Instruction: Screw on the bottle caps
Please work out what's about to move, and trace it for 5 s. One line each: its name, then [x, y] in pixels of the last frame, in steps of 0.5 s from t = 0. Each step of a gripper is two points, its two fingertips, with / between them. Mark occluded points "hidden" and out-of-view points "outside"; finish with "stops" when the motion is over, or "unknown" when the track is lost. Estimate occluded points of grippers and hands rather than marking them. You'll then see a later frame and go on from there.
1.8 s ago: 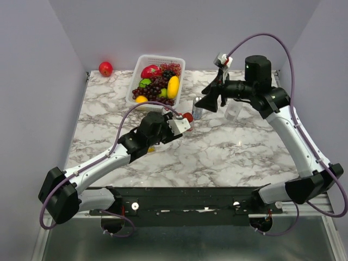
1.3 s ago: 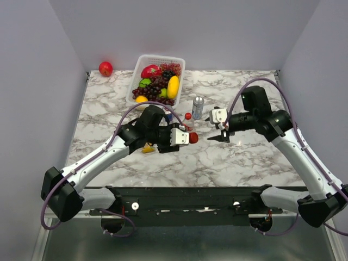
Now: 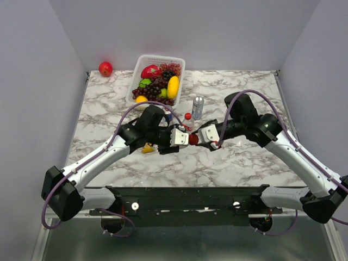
brown-label bottle with red cap: [177, 139] [176, 133] [175, 128] [175, 127] [176, 127] [178, 124] [178, 121] [176, 118] [173, 115] [176, 125] [177, 125]
robot's left gripper: [180, 139]/[179, 151] [179, 132]/[181, 144] [173, 124]/[177, 136] [177, 128]/[180, 139] [179, 128]/[181, 140] [180, 126]/[182, 138] [182, 119]/[188, 130] [178, 117]/[185, 128] [175, 116]/[183, 125] [180, 124]/[184, 136] [182, 125]/[185, 136]
robot's right gripper: [195, 144]/[192, 134] [189, 132]/[190, 123] [188, 118]/[194, 105] [186, 123]/[185, 107] [182, 119]/[181, 108] [182, 118]/[181, 110] [179, 113]/[180, 106] [178, 111]/[180, 105] [179, 105]/[183, 96] [181, 116]/[181, 102] [181, 116]/[180, 103]

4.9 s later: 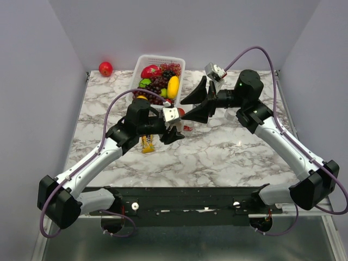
brown-label bottle with red cap: [177, 125] [176, 125] [176, 125] [177, 123] [176, 119] [197, 117] [207, 119] [209, 124] [211, 127] [210, 125] [207, 127]
robot's left gripper: [182, 125]/[185, 136] [182, 123]/[186, 135] [180, 124]/[183, 137] [182, 123]/[185, 135] [177, 113]/[186, 130] [161, 124]/[170, 141] [152, 133]/[160, 151] [137, 146]/[143, 164] stops
robot's right gripper: [181, 116]/[180, 103] [179, 119]/[178, 106] [179, 119]/[176, 106] [176, 115]/[175, 107] [177, 108]/[178, 101] [199, 102]/[201, 95] [212, 114]/[214, 108] [213, 121]/[214, 115] [211, 120]/[213, 115] [211, 116]/[212, 111] [211, 117]/[212, 110]

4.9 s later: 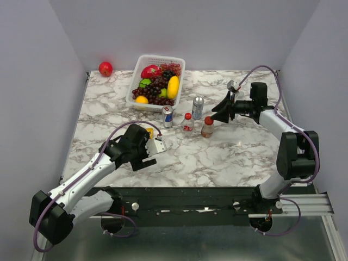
brown-label bottle with red cap: [207, 128] [203, 124] [194, 120] [187, 117] stops
clear red-label bottle with red cap: [188, 125] [188, 125] [188, 125] [187, 125] [188, 125] [188, 125] [188, 125] [187, 125] [175, 130] [172, 134] [171, 135]
robot's left gripper: [137, 145]/[143, 163] [138, 145]/[143, 163] [138, 144]/[144, 162] [139, 144]/[144, 162] [144, 141]/[151, 158] [148, 127]/[160, 143] [143, 127]/[156, 143] [143, 127]/[155, 143] stops
robot's right gripper: [211, 117]/[212, 110] [211, 118]/[212, 111] [211, 118]/[212, 111] [211, 118]/[212, 110] [211, 114]/[213, 106] [197, 113]/[199, 102] [186, 121]/[189, 110] [182, 119]/[183, 114] [170, 124]/[171, 119] [166, 130]/[167, 125] [166, 132]/[167, 123]

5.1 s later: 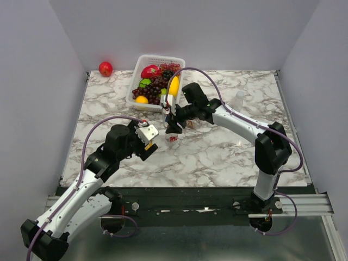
brown-label bottle with red cap: [188, 119] [188, 119] [188, 119] [188, 119] [187, 119] [187, 120] [191, 118] [194, 112] [196, 111] [195, 110] [197, 113]
robot's left gripper: [142, 130]/[154, 145] [142, 130]/[154, 145] [142, 130]/[154, 146] [141, 130]/[154, 146] [141, 130]/[154, 146] [141, 130]/[154, 146] [142, 125]/[156, 139] [166, 90]/[180, 104] [181, 92]/[193, 103] [184, 101]/[189, 107] [190, 102]/[194, 108]
robot's right gripper: [166, 133]/[166, 122] [175, 116]/[176, 108] [187, 118]/[190, 112] [186, 116]/[189, 109] [187, 119]/[190, 112] [189, 120]/[192, 115] [194, 122]/[195, 120] [199, 109]/[200, 106] [197, 110]/[199, 107] [197, 108]/[198, 105] [196, 115]/[201, 103]

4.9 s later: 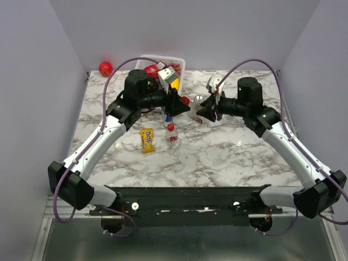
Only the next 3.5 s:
brown-label bottle with red cap: [195, 111] [203, 123] [203, 134] [200, 134] stops
robot's left gripper: [186, 101]/[190, 107] [201, 108]/[206, 115] [202, 124]/[205, 131] [200, 125]/[203, 133] [198, 123]/[204, 136] [197, 122]/[204, 138] [178, 101]/[189, 116] [134, 77]/[153, 88]
robot's right gripper: [196, 112]/[199, 105] [220, 111]/[234, 95] [229, 105]/[247, 95] [228, 106]/[245, 96] [226, 106]/[243, 97] [226, 106]/[243, 97] [230, 97]/[248, 89] [235, 88]/[255, 84]

